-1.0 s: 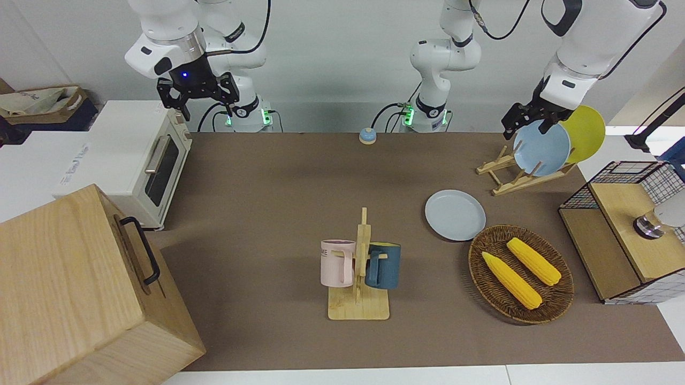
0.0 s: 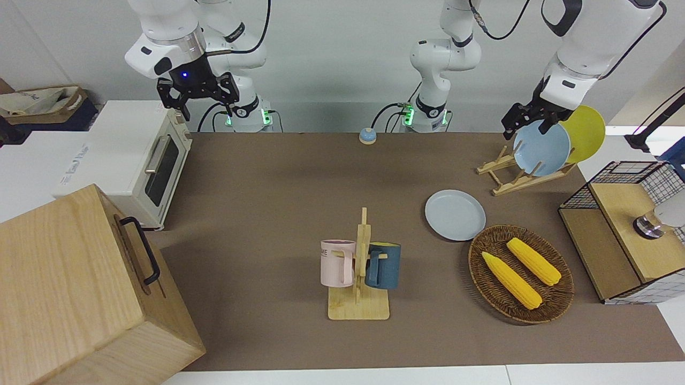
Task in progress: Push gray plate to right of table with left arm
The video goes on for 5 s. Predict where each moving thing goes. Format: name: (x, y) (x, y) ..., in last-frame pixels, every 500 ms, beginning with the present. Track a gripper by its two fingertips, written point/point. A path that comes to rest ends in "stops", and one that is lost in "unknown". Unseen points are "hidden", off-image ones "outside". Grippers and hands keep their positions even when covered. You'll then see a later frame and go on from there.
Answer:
gray plate: (455, 215) (455, 215) (455, 215) (455, 215) (455, 215) (455, 215) (455, 215) (455, 215) (454, 217) (436, 215) (401, 211)
right gripper: (506, 139)/(542, 133) (506, 156)/(539, 150) (505, 184)/(535, 178) (493, 196)/(521, 191) (482, 206)/(506, 200) (474, 213)/(492, 207) (474, 214)/(486, 210) (475, 213)/(482, 211) (474, 212)/(480, 212) (455, 209)/(461, 210) (417, 204)/(423, 205)

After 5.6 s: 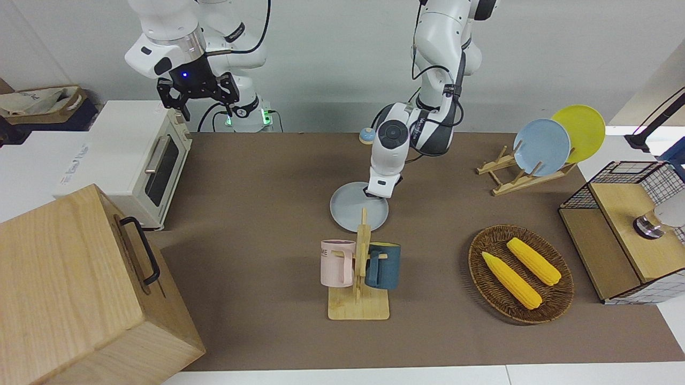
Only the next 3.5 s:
gray plate: (359, 206) (333, 196) (312, 187) (301, 184) stops
right gripper: (370, 197)/(377, 198) (345, 186)/(352, 186) (324, 176)/(333, 178) (313, 173)/(323, 174) (319, 171)/(346, 166) (360, 160)/(392, 153) (425, 139)/(460, 135) (453, 133)/(487, 130)

